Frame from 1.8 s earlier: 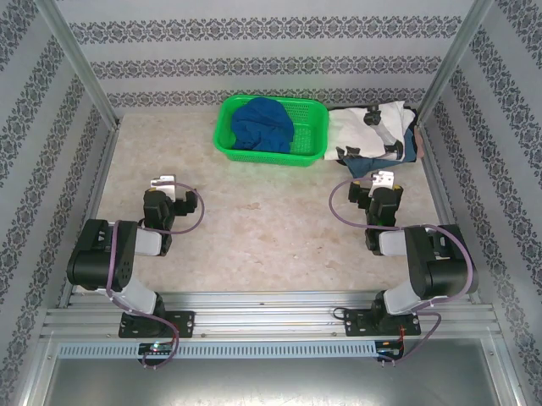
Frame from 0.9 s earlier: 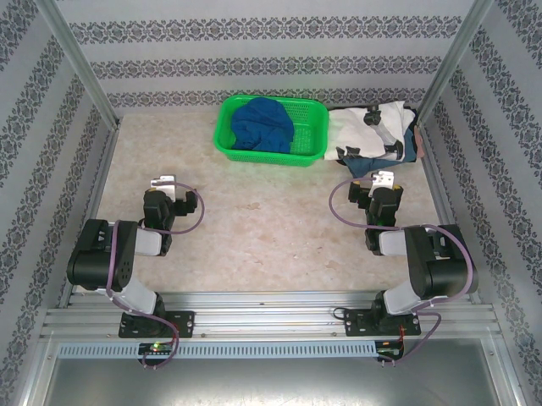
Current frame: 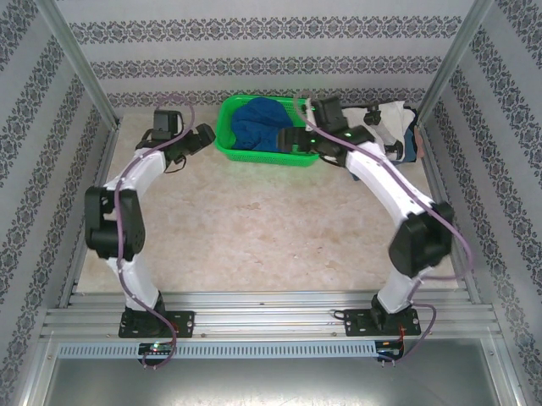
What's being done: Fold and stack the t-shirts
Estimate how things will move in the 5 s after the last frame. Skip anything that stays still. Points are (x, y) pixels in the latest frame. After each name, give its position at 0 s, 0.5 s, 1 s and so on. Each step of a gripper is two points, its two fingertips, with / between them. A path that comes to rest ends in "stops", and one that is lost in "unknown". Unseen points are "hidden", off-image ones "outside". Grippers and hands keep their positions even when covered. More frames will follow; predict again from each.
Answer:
green plastic basket: (271, 129) (271, 129) (272, 137) (262, 149) (226, 148) (185, 153) (154, 158) (162, 162) (165, 162) (165, 162) (157, 161)
blue t-shirt: (262, 126) (262, 126) (261, 134) (252, 146) (256, 126) (290, 142) (305, 169) (303, 182) (302, 186) stops
robot's left gripper: (188, 149)/(210, 136) (210, 141)/(222, 133) (219, 150)/(222, 148) (214, 169)/(217, 167) (183, 181)/(185, 178) (163, 194)/(163, 189) (144, 208)/(144, 203) (147, 211)/(145, 187) (155, 171)/(173, 150) (174, 191)/(199, 190) (182, 193)/(191, 195)
robot's right gripper: (284, 140)/(313, 140) (253, 132)/(279, 132) (257, 148)/(282, 147) (261, 152)/(261, 152) (259, 77)/(260, 77) (314, 76)/(316, 76) (305, 97)/(306, 97) (290, 143)/(291, 143) (293, 148)/(294, 149) (295, 154)/(297, 155) (294, 155)/(295, 156)

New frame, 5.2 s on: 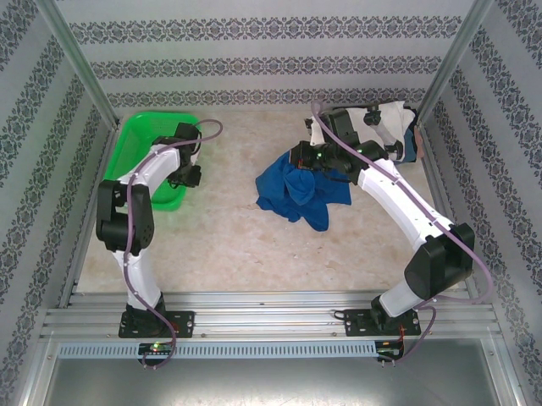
green plastic basket: (152, 160) (147, 154) (142, 148) stops
blue t-shirt: (302, 189) (297, 191) (292, 193) (292, 195) (295, 196) (298, 197) (292, 197) (284, 200) (270, 198) (232, 200) (223, 201)
robot's left gripper: (184, 183)/(189, 184) (177, 168)/(181, 169) (162, 159)/(186, 161) (168, 150)/(197, 145) (243, 218)/(269, 222) (276, 227)/(299, 234) (269, 214)/(270, 214) (268, 204)/(269, 204) (235, 176)/(236, 176) (228, 162)/(229, 162) (202, 176)/(203, 176)
robot's right gripper: (292, 158)/(293, 158) (289, 163)/(290, 164) (261, 171)/(266, 171) (269, 161)/(290, 167) (314, 206)/(338, 216) (318, 219)/(342, 229) (315, 219)/(333, 229) (301, 220)/(314, 226) (322, 192)/(323, 192) (290, 190)/(304, 196) (239, 229)/(255, 232)

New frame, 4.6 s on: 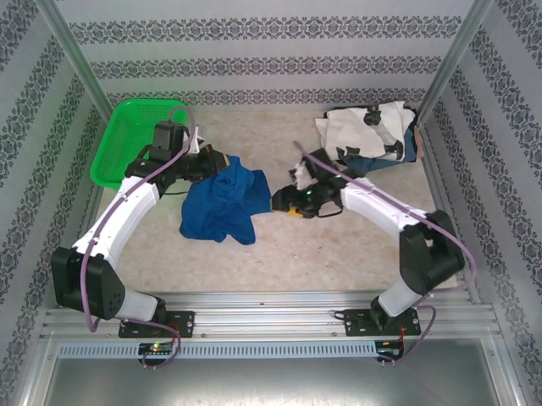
blue t-shirt: (224, 200) (222, 201) (220, 202) (225, 195) (241, 165) (268, 140) (300, 128) (299, 131) (268, 182) (250, 217) (247, 220)
robot's left gripper: (226, 163)/(227, 163) (200, 180)/(201, 179) (197, 182)/(197, 182) (197, 182)/(198, 181) (186, 126)/(186, 125) (226, 129)/(226, 128) (242, 100)/(242, 99) (222, 84)/(222, 84) (210, 171)/(211, 170) (205, 230)/(208, 227) (190, 227)/(210, 206)
robot's right gripper: (274, 208)/(289, 213) (234, 232)/(250, 233) (238, 238)/(253, 235) (258, 223)/(259, 223) (321, 142)/(322, 142) (352, 140)/(352, 140) (380, 116)/(381, 116) (398, 88)/(399, 88) (318, 158)/(318, 158) (298, 210)/(299, 210) (275, 186)/(292, 182)

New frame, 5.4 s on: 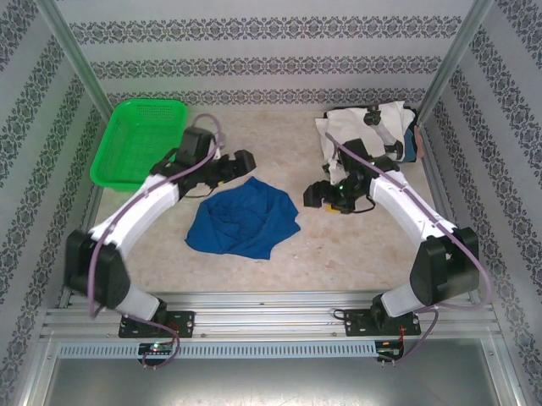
blue t-shirt: (245, 221) (245, 221) (245, 221) (245, 221) (247, 206) (245, 205) (243, 205) (242, 207) (252, 207) (284, 202) (285, 216)
robot's left gripper: (231, 175)/(253, 165) (278, 187)/(291, 188) (274, 196)/(287, 199) (283, 204)/(289, 205) (282, 150)/(283, 150) (222, 136)/(223, 136) (188, 179)/(188, 179) (189, 206)/(190, 206) (191, 206)/(191, 206) (206, 176)/(207, 176) (201, 207)/(202, 207)
robot's right gripper: (306, 205)/(326, 209) (305, 208)/(326, 216) (310, 209)/(330, 217) (310, 211)/(330, 220) (308, 209)/(327, 218) (287, 197)/(307, 207) (278, 182)/(298, 191) (259, 177)/(276, 183) (286, 176)/(287, 176) (318, 198)/(319, 199) (327, 178)/(341, 189)

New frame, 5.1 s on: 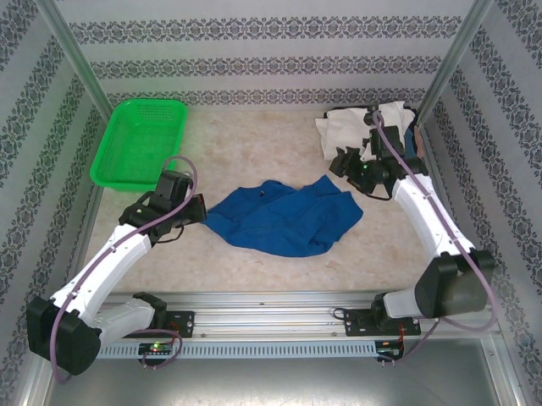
blue t-shirt: (285, 218) (285, 218) (285, 218) (285, 219) (285, 219) (285, 219) (285, 219) (285, 219) (285, 201) (285, 182) (285, 163)
robot's left gripper: (201, 207)/(202, 207) (202, 207)/(202, 207) (201, 207)/(202, 207) (200, 218)/(200, 218) (202, 221)/(202, 221) (201, 220)/(202, 220) (201, 220)/(201, 220) (201, 220)/(201, 219) (200, 219)/(200, 219) (193, 187)/(193, 187) (171, 108)/(172, 108)
robot's right gripper: (332, 170)/(346, 181) (333, 190)/(348, 196) (342, 200)/(344, 200) (344, 241)/(355, 247) (345, 202)/(360, 210) (324, 177)/(337, 180) (324, 181)/(335, 183) (321, 179)/(328, 180) (327, 181)/(327, 181) (355, 138)/(356, 139) (409, 90)/(409, 90)

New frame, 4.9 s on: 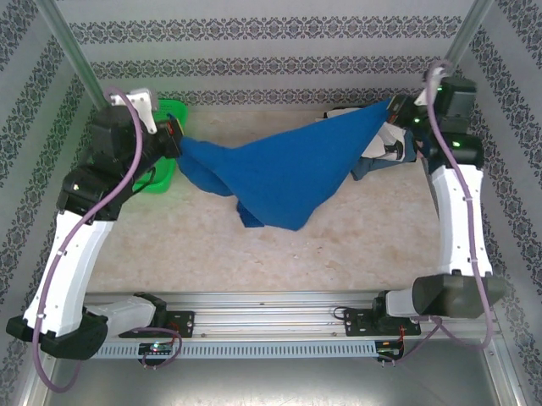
blue t-shirt: (285, 167) (282, 146) (286, 155) (303, 188) (311, 211) (311, 221) stops
robot's left gripper: (175, 124)/(176, 124) (145, 70)/(146, 70) (127, 70)/(128, 70) (188, 116)/(189, 116) (247, 179)/(247, 179) (271, 220)/(288, 225) (247, 196)/(264, 189) (255, 226)/(267, 214) (258, 224)/(268, 211) (262, 217)/(268, 209) (260, 207)/(260, 207)
robot's right gripper: (394, 103)/(395, 103) (435, 54)/(436, 54) (442, 59)/(443, 59) (412, 99)/(413, 100) (388, 159)/(389, 160) (389, 175)/(389, 175) stops

